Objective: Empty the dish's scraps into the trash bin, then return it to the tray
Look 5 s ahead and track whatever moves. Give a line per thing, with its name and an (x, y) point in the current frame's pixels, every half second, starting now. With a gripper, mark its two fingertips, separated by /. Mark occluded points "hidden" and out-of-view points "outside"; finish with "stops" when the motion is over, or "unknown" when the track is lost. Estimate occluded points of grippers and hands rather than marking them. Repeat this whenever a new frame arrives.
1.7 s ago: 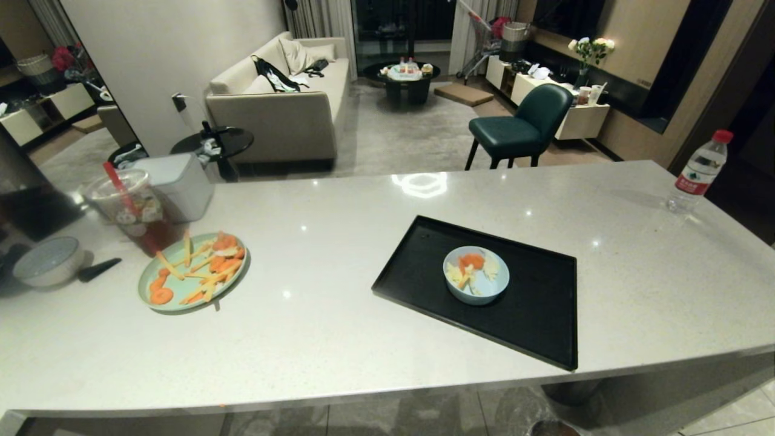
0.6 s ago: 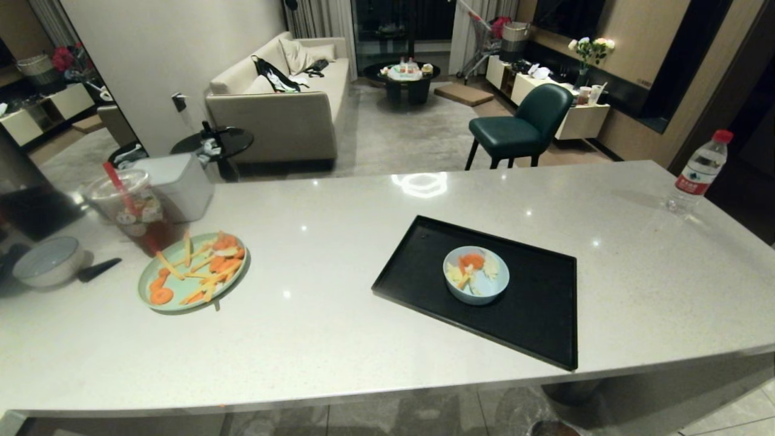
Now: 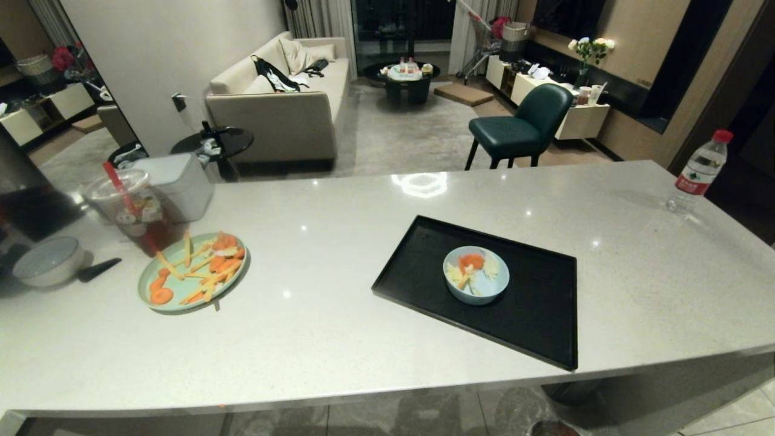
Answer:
robot's right gripper: outside (666, 263)/(667, 263) (558, 255)/(559, 256) (513, 262)/(541, 273) (493, 267)/(538, 282) (477, 266)/(526, 283) (471, 276)/(522, 292) (477, 282)/(515, 294) (496, 288)/(498, 288) (499, 289)/(501, 289) (509, 284)/(511, 284)

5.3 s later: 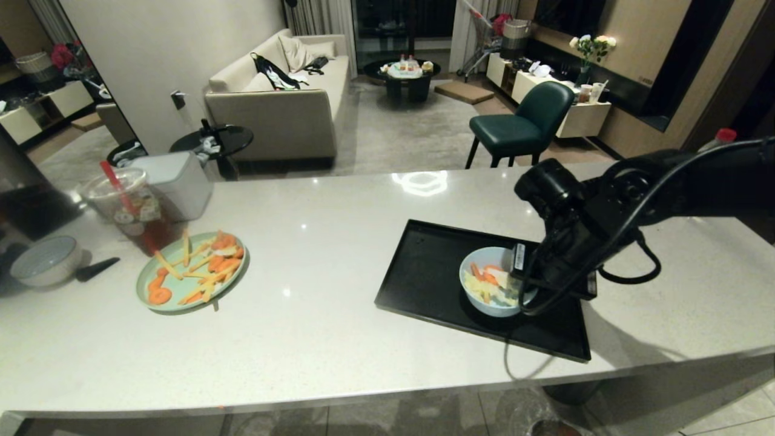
light blue bowl: (498, 281) (556, 341) (604, 392) (639, 423) (665, 431) (679, 435) (680, 435) (681, 435) (683, 435) stops
black rectangular tray: (487, 285) (487, 285) (487, 285) (487, 285) (487, 285) (485, 281) (482, 273) (479, 264) (474, 248) (467, 229) (467, 229)
robot's right gripper: (526, 289)/(529, 290) (585, 349)/(588, 350) (644, 413)/(648, 414) outside outside outside outside outside outside outside outside

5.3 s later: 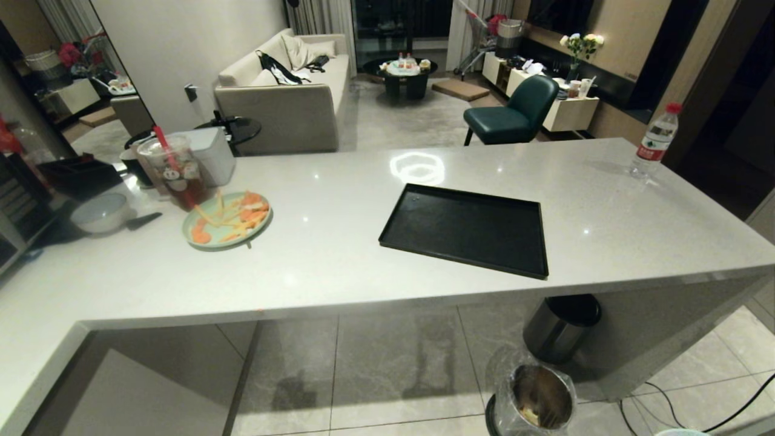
black rectangular tray: (467, 229) (452, 227) (395, 228) (278, 245) (230, 257) (225, 259) (225, 259) (223, 256) (216, 245) (203, 225) (186, 193)

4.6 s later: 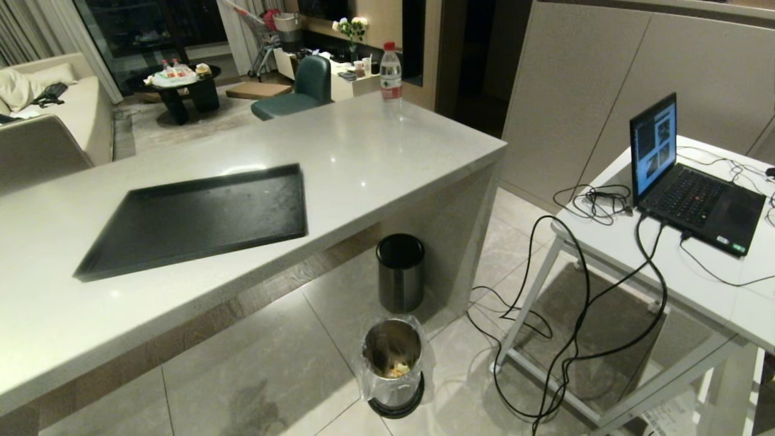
black rectangular tray: (200, 220) (183, 186) (162, 145) (148, 111) (148, 110) (142, 103) stops

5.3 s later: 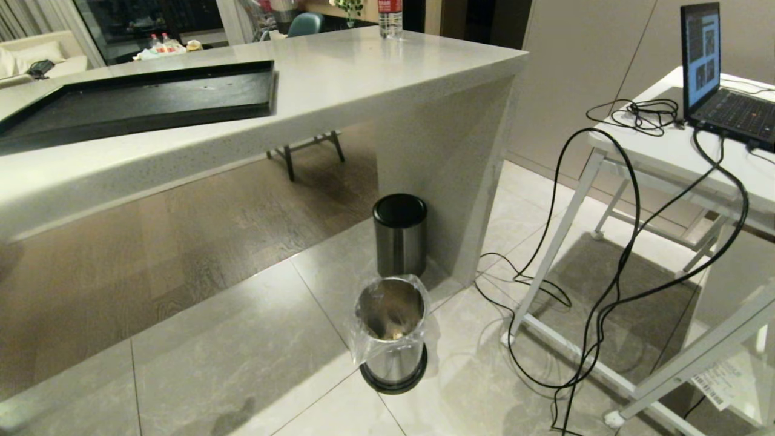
light blue bowl: hidden hidden hidden hidden hidden hidden hidden hidden hidden (683, 415) (632, 324)
black rectangular tray: (142, 103) (142, 103) (130, 90) (100, 61) (44, 20) hidden hidden hidden hidden hidden hidden
robot's right gripper: outside outside outside outside outside outside outside outside outside (714, 421)/(718, 422) (664, 322)/(668, 322)

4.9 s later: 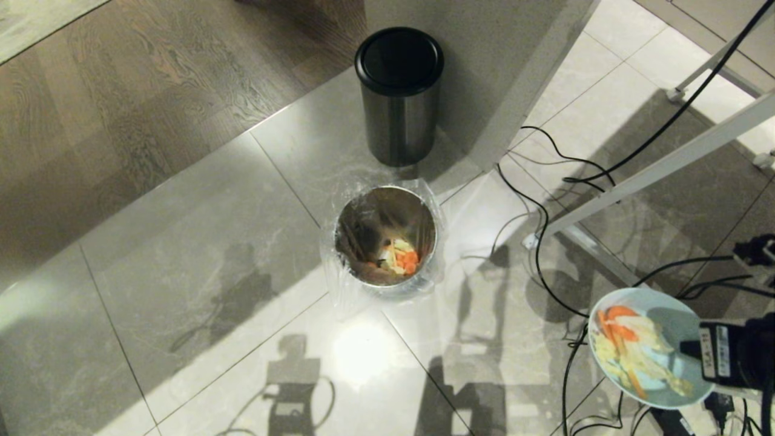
light blue bowl: (653, 348) (575, 261) (490, 205) (456, 187) (428, 182) (407, 166) (387, 150) (369, 153) (365, 164) (380, 173) (386, 167)
robot's right gripper: (679, 346)/(683, 346) (599, 265)/(602, 266) (520, 207)/(523, 207) (491, 186)/(494, 186) (454, 164)/(456, 163) (438, 109)/(441, 107) (418, 117)/(420, 115) (388, 113)/(391, 111) (385, 137)/(387, 135) (393, 137)/(395, 135) (396, 136)/(397, 133)

